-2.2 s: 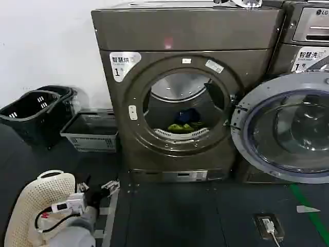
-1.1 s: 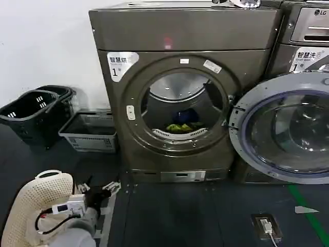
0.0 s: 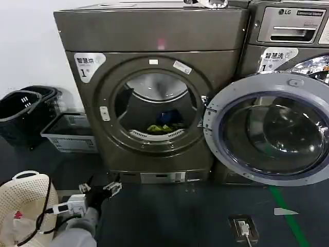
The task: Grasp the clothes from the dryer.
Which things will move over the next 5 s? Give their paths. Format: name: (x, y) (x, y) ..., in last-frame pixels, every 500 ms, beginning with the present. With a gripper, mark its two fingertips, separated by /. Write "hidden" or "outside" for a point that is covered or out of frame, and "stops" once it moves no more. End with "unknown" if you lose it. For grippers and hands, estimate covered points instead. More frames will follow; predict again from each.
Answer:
yellow-green cloth: (165, 128) (159, 128) (152, 129) (148, 130) (149, 131) (149, 135) (150, 139) (149, 144) (147, 152) (145, 161) (143, 171)

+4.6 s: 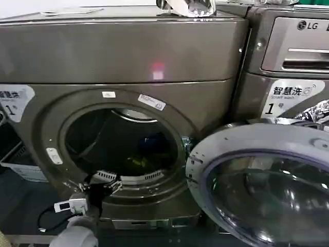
yellow-green cloth: (145, 162) (143, 173) (143, 175) (143, 177) (142, 179) (142, 179) (142, 179) (144, 179) (149, 177) (157, 171) (152, 160)
black two-finger gripper: (93, 172)/(119, 172) (92, 172)/(119, 172) (96, 164)/(122, 167) (100, 157)/(126, 161) (104, 149)/(129, 156) (137, 156)/(145, 173) (152, 163)/(151, 181) (157, 170)/(155, 180) (157, 172)/(157, 175) (161, 163)/(161, 166) (150, 150)/(152, 152)

